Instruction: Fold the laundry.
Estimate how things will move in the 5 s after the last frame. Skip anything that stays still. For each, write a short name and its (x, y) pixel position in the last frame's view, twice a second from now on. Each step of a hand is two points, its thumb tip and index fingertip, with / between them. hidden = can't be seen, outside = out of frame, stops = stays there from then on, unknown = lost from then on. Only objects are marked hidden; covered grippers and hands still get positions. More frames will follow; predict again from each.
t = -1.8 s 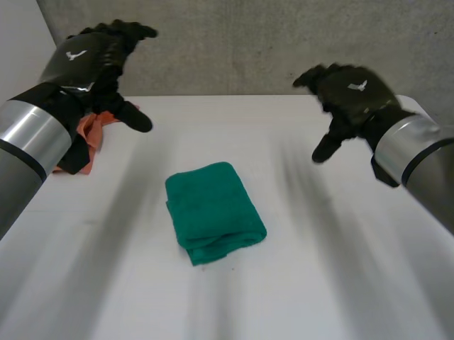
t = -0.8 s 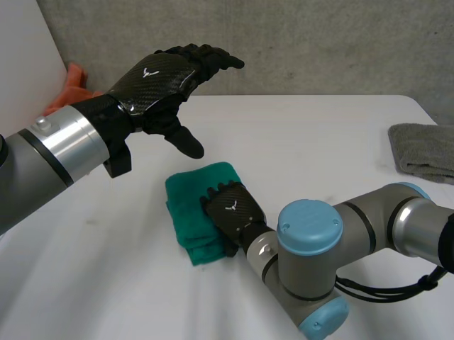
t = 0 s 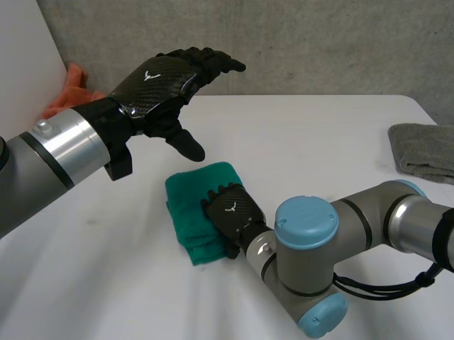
green towel: (214, 211) (210, 208) (250, 183) (372, 113) (440, 114) (439, 129) (438, 138) stops
left robot hand: (201, 157)/(244, 68) (201, 157)/(244, 68) (199, 156)/(241, 67) (199, 156)/(241, 67) (204, 166)/(248, 78) (194, 142)/(231, 46) (130, 121)/(151, 40) (67, 138)/(78, 85) (66, 151)/(76, 117) (70, 149)/(78, 124) (72, 149)/(80, 124)
right robot hand: (231, 256)/(203, 204) (227, 242)/(201, 195) (271, 200)/(256, 169) (382, 112)/(375, 78) outside outside (343, 142)/(327, 76) (304, 207)/(279, 141) (328, 230)/(301, 164) (345, 232)/(321, 165) (356, 232)/(332, 165)

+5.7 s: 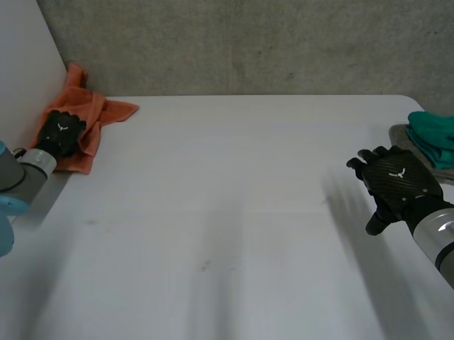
orange towel: (75, 127) (176, 164) (251, 209) (275, 229) (275, 229) (274, 233) (271, 238) (260, 215) (248, 191) (245, 195) (239, 179)
left robot hand: (75, 149)/(84, 125) (244, 173)/(261, 141) (252, 175)/(273, 127) (187, 176)/(210, 130) (176, 179)/(196, 146) (172, 168)/(192, 136) (160, 150)/(184, 115) (146, 141)/(163, 110) (132, 133)/(141, 105) (145, 166)/(151, 145) (149, 159)/(158, 107)
right robot hand: (371, 231)/(349, 164) (381, 183)/(361, 114) (373, 187)/(349, 120) (340, 248)/(314, 184) (325, 274)/(308, 222) (332, 256)/(315, 205) (342, 230)/(316, 169) (347, 185)/(322, 136) (351, 140)/(327, 103) (321, 147)/(293, 123) (311, 156)/(292, 112)

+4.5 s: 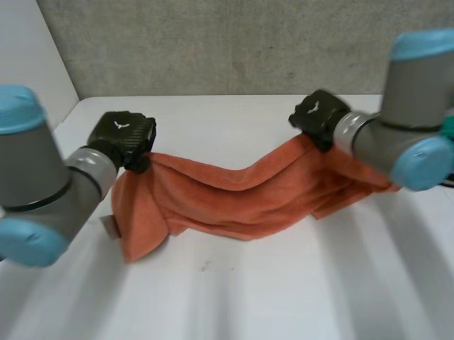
orange towel: (245, 195) (239, 179) (241, 181) (241, 181) (241, 181) (241, 181) (241, 181) (242, 180) (219, 161) (198, 164) (299, 215)
left robot hand: (145, 166)/(151, 145) (149, 159)/(158, 107) (146, 189)/(161, 134) (150, 197)/(168, 155) (152, 199)/(170, 165) (155, 199)/(172, 164) (161, 201)/(178, 160) (148, 173)/(165, 136) (128, 103)/(141, 67) (129, 92)/(135, 66) (146, 188)/(157, 163)
right robot hand: (321, 147)/(293, 123) (311, 156)/(292, 112) (316, 208)/(295, 155) (316, 228)/(297, 178) (312, 217)/(297, 178) (310, 204)/(300, 175) (313, 200)/(304, 176) (313, 226)/(299, 187) (262, 223)/(255, 173) (274, 177)/(269, 149) (344, 194)/(322, 170)

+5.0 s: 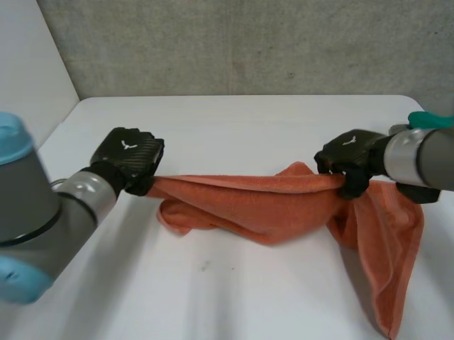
orange towel: (299, 215) (263, 199) (227, 183) (203, 180) (197, 182) (197, 184) (217, 153) (226, 205) (234, 18) (233, 154) (235, 191)
left robot hand: (146, 188)/(157, 163) (135, 167)/(145, 140) (124, 146)/(133, 116) (99, 139)/(105, 112) (86, 142)/(91, 117) (89, 146)/(93, 121) (61, 122)/(66, 96) (92, 172)/(101, 151) outside (116, 178)/(128, 145) (106, 194)/(125, 161)
right robot hand: (344, 194)/(322, 170) (323, 178)/(298, 153) (302, 162)/(274, 135) (258, 172)/(233, 137) (271, 187)/(266, 132) (275, 201)/(275, 167) (346, 148)/(332, 118) (363, 188)/(334, 166) outside (326, 177)/(305, 152) (361, 205)/(335, 180)

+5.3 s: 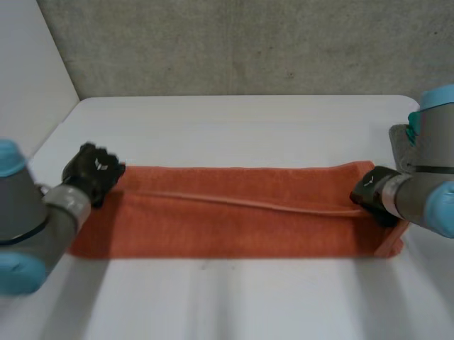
orange towel: (237, 213) (244, 199) (245, 195) (245, 195) (245, 195) (245, 195) (243, 191) (248, 175) (233, 67) (231, 129) (228, 190)
left robot hand: (100, 203)/(123, 170) (126, 172)/(143, 137) (125, 184)/(142, 148) (122, 197)/(136, 163) (124, 201)/(135, 173) (126, 199)/(137, 177) (103, 176)/(115, 151) (42, 159)/(55, 132) (47, 4)/(52, 0) (48, 115)/(62, 94) (50, 227)/(72, 188)
right robot hand: (382, 222)/(353, 198) (364, 184)/(348, 163) (359, 192)/(339, 167) (362, 214)/(334, 185) (362, 223)/(333, 193) (363, 228)/(332, 197) (387, 200)/(355, 166) (427, 174)/(395, 146) outside outside (397, 226)/(362, 194)

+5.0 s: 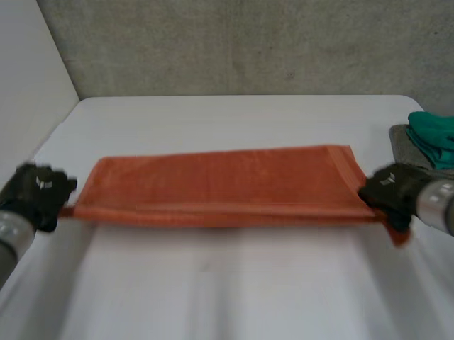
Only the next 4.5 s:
orange towel: (228, 190) (237, 204) (240, 194) (239, 194) (238, 196) (237, 200) (237, 204) stops
left robot hand: (50, 227)/(72, 188) (84, 200)/(100, 166) (116, 184)/(129, 142) (117, 200)/(132, 145) (117, 203)/(132, 141) (117, 197)/(132, 134) (116, 191)/(131, 126) (128, 192)/(143, 129) (148, 197)/(164, 139) (164, 201)/(181, 145)
right robot hand: (397, 226)/(362, 194) (378, 181)/(358, 157) (363, 154)/(349, 127) (379, 206)/(364, 172) (350, 224)/(330, 185) (289, 218)/(264, 179) (229, 213)/(199, 172) (230, 219)/(200, 179) (272, 233)/(247, 195) (309, 245)/(289, 209)

